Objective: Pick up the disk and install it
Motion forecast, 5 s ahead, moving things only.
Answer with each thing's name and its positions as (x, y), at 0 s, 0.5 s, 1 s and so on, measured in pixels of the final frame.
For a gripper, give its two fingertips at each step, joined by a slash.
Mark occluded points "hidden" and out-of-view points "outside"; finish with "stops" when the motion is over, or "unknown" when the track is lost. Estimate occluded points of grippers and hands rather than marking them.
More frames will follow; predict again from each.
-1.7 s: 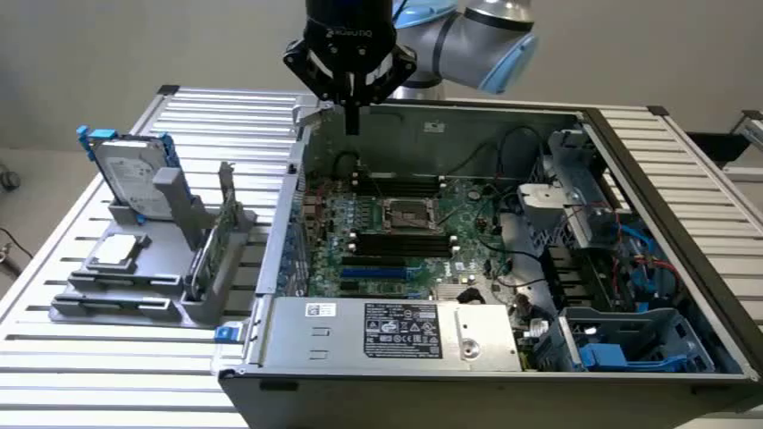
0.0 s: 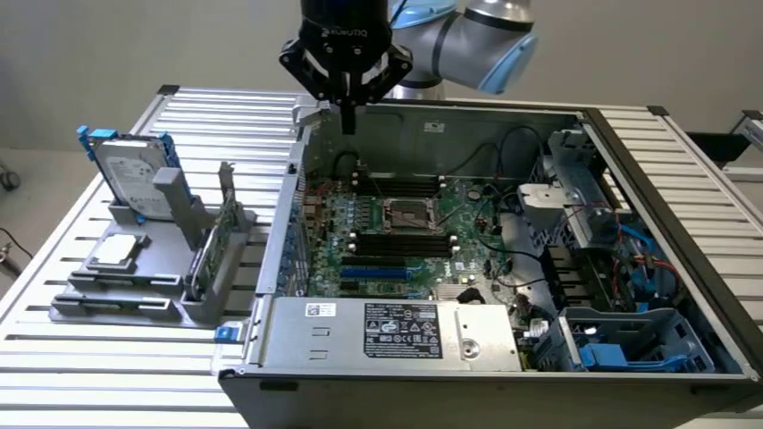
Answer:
gripper: (350, 134)/(349, 134) (330, 131)/(330, 131) (310, 128)/(310, 128) (291, 125)/(291, 125) (273, 120)/(273, 120) (254, 116)/(254, 116) (236, 112)/(236, 112) (218, 109)/(217, 109) (199, 107)/(199, 107) (180, 105)/(180, 105) (162, 103)/(162, 103)

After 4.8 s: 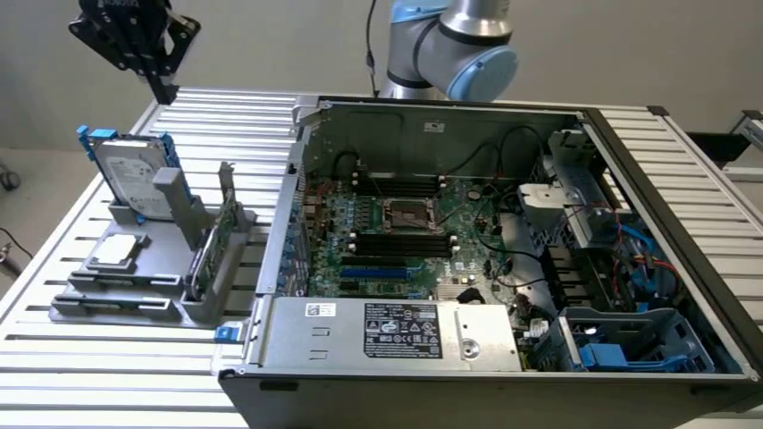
gripper: (169, 104)/(169, 104) (151, 102)/(151, 102) (133, 99)/(132, 99) (115, 97)/(114, 97) (99, 95)/(98, 94) (94, 94)/(94, 94) (94, 94)/(94, 94) (94, 94)/(94, 94) (93, 95)/(92, 95) (89, 100)/(89, 100) (88, 104)/(88, 104)

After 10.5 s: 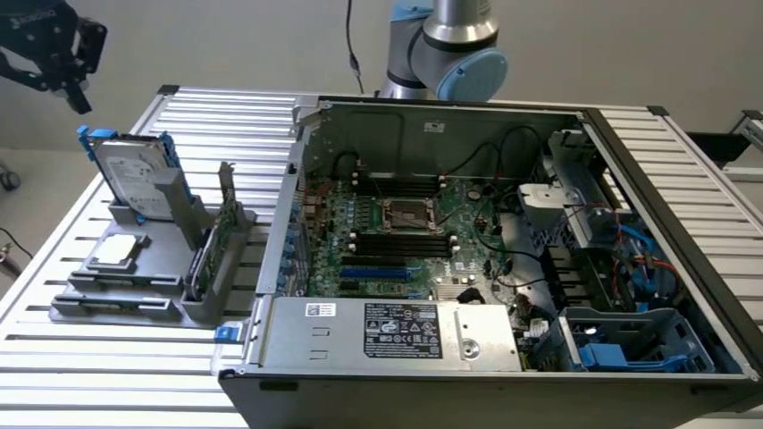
gripper: (85, 113)/(84, 113) (84, 113)/(84, 114) (84, 114)/(83, 114) (83, 114)/(83, 115) (83, 115)/(83, 115) (86, 116)/(85, 117) (89, 118)/(89, 118) (91, 119)/(91, 119) (92, 120)/(92, 120) (95, 118)/(92, 123) (99, 115)/(91, 129)

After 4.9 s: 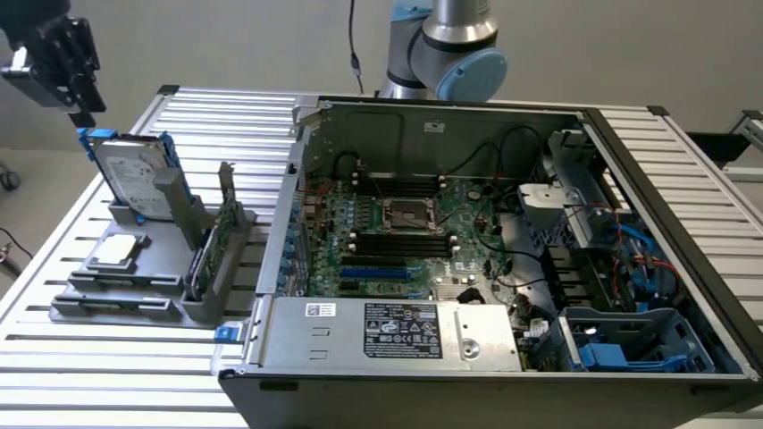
gripper: (98, 115)/(91, 128) (102, 115)/(91, 133) (104, 119)/(93, 137) (107, 121)/(96, 140) (108, 124)/(96, 142) (110, 126)/(97, 145) (111, 129)/(99, 148) (113, 133)/(101, 152) (115, 138)/(103, 156) (118, 143)/(107, 161) (120, 146)/(109, 165)

